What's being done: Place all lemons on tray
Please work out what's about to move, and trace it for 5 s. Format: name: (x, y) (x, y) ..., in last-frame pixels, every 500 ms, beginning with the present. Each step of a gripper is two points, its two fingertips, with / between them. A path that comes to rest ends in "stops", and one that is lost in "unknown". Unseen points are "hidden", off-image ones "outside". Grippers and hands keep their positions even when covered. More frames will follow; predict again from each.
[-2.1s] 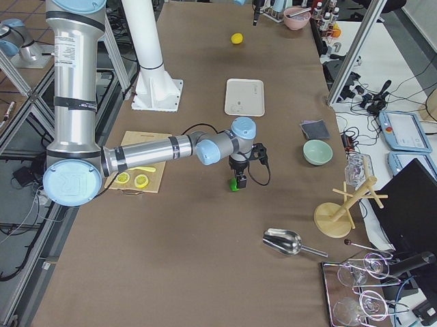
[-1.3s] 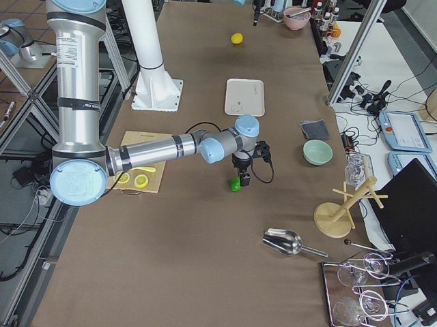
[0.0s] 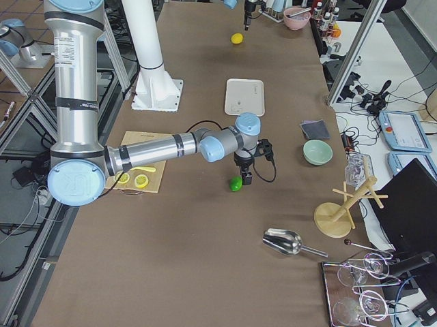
yellow lemon: (237, 38) (237, 38) (237, 38) (237, 38) (237, 38) (241, 41) (241, 51) (236, 69) (234, 77) (234, 79) (233, 82)
robot's left gripper: (243, 26)/(243, 31) (238, 29)/(240, 34) (235, 31)/(236, 37) (232, 34)/(234, 40) (231, 36)/(232, 43) (233, 40)/(234, 44) (234, 53)/(236, 57) (229, 71)/(231, 75) (227, 78)/(229, 83) (236, 71)/(240, 77) (265, 42)/(271, 46)

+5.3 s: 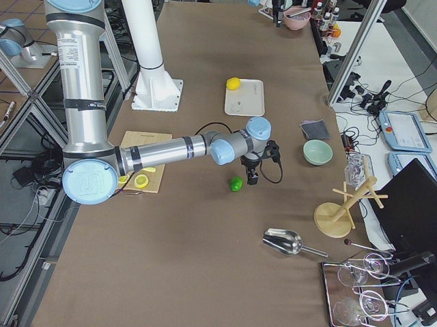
robot's left gripper: (272, 25)/(275, 29) outside/(268, 5) outside/(263, 2) outside/(262, 3) outside/(259, 3) stops
robot's right gripper: (243, 165)/(249, 182) (243, 165)/(248, 183) (245, 152)/(248, 171) (237, 139)/(241, 155) (233, 149)/(245, 161) (233, 170)/(251, 177) (225, 176)/(244, 182) (224, 176)/(242, 181) (226, 177)/(245, 181) (229, 178)/(247, 182) (230, 182)/(248, 185)

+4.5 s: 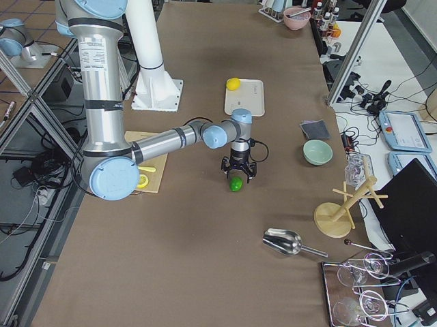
green lemon: (236, 184) (236, 184) (237, 184) (237, 181) (236, 162) (235, 134) (234, 107) (233, 99) (233, 94) stops
robot's right gripper: (229, 178)/(247, 182) (230, 181)/(248, 185) (230, 183)/(248, 187) (231, 185)/(242, 188) (236, 159)/(246, 164) (231, 125)/(237, 131) (228, 102)/(231, 108) (231, 95)/(232, 101) (230, 91)/(232, 98) (226, 88)/(227, 95) (221, 88)/(222, 95)

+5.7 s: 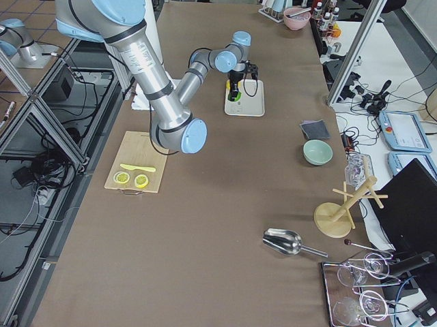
green lemon: (234, 95) (240, 95) (245, 94) (246, 95) (246, 97) (247, 99) hidden hidden hidden hidden (247, 99)
robot's right gripper: (231, 94)/(232, 100) (238, 93)/(239, 99) (242, 92)/(242, 99) (242, 92)/(242, 99) (242, 89)/(243, 99) (244, 87)/(245, 98) (254, 97)/(254, 110) (258, 124)/(260, 139) (248, 160)/(252, 180) (225, 193)/(229, 217) (218, 200)/(222, 225)

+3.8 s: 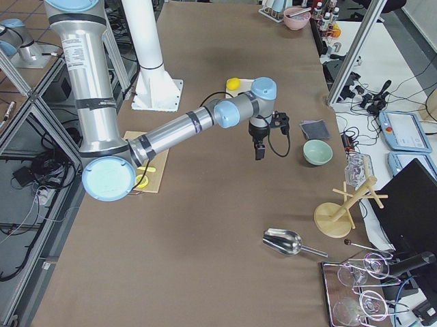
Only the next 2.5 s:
robot's right gripper: (254, 143)/(257, 160) (237, 180)/(241, 202) (219, 198)/(223, 223) (218, 201)/(221, 226) stops

